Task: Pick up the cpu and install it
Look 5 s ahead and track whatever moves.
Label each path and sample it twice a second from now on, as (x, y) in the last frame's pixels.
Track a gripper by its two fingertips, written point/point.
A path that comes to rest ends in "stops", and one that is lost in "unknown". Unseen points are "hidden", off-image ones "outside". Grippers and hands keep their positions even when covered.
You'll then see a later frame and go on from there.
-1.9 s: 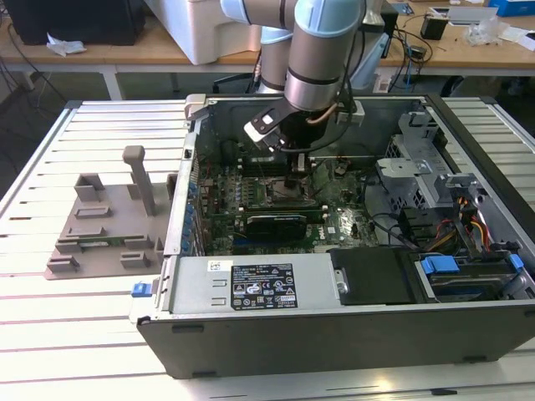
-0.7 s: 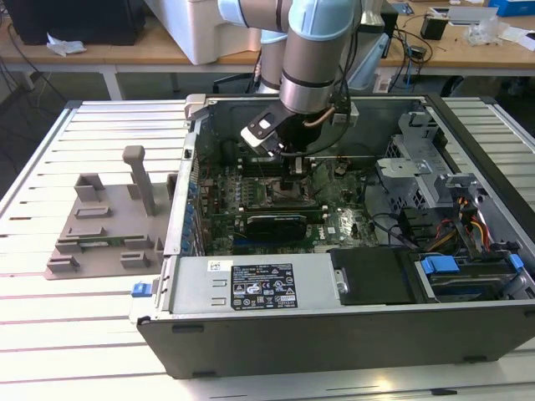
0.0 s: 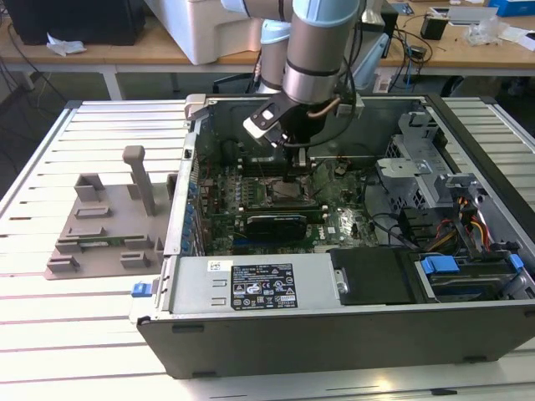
gripper: (288, 180)/(288, 180) (290, 167)/(289, 167) (291, 156)/(291, 156) (292, 146)/(291, 146) (292, 146)/(291, 146) (292, 146)/(291, 146) (297, 146)/(297, 146) (306, 146)/(306, 146) (311, 146)/(311, 146) (318, 146)/(317, 146) (322, 146)/(322, 146)

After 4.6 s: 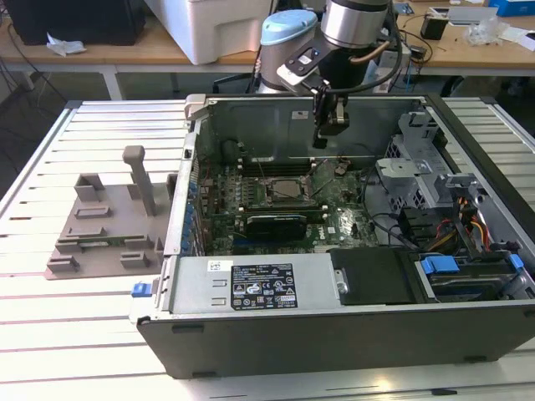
gripper: (318, 146)/(318, 146) (324, 147)/(324, 146) (330, 148)/(330, 148) (335, 153)/(335, 153) (334, 158)/(334, 158) (334, 162)/(334, 161) (335, 165)/(335, 165) (336, 161)/(336, 161) (338, 153)/(338, 153) (342, 155)/(342, 155) (342, 161)/(342, 160)

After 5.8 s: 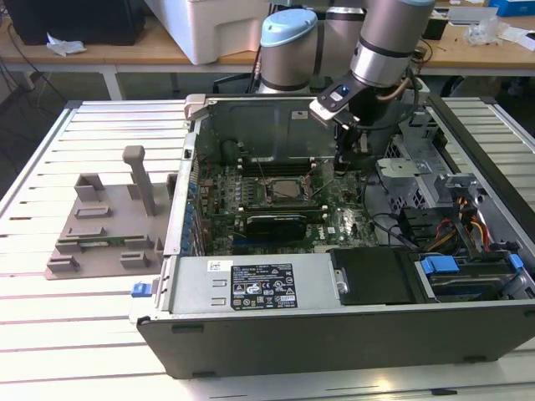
metal CPU socket retention plate: (321, 177) (314, 175) (301, 179) (288, 187) stops
gripper: (337, 169)/(337, 168) (327, 169)/(327, 169) (318, 169)/(318, 169) (308, 170)/(308, 169) (295, 174)/(295, 173) (282, 181)/(281, 181) (271, 182)/(271, 182) (268, 185)/(268, 185) (271, 187)/(270, 187) (273, 185)/(273, 184) (282, 184)/(282, 184)

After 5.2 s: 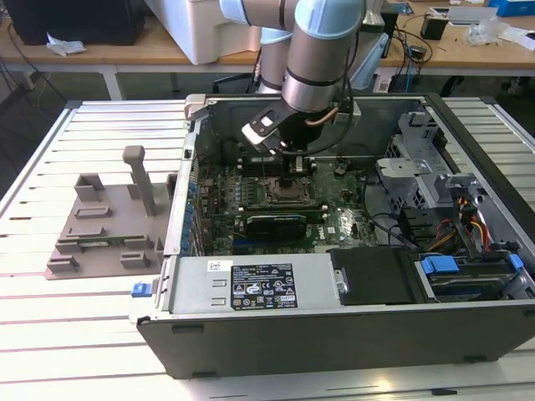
gripper: (286, 184)/(286, 184) (290, 183)/(290, 183) (291, 175)/(291, 175) (291, 174)/(291, 174) (291, 173)/(291, 173) (291, 172)/(291, 171) (291, 170)/(291, 169) (292, 166)/(292, 165) (292, 164)/(292, 164) (292, 158)/(292, 158) (293, 153)/(293, 152)

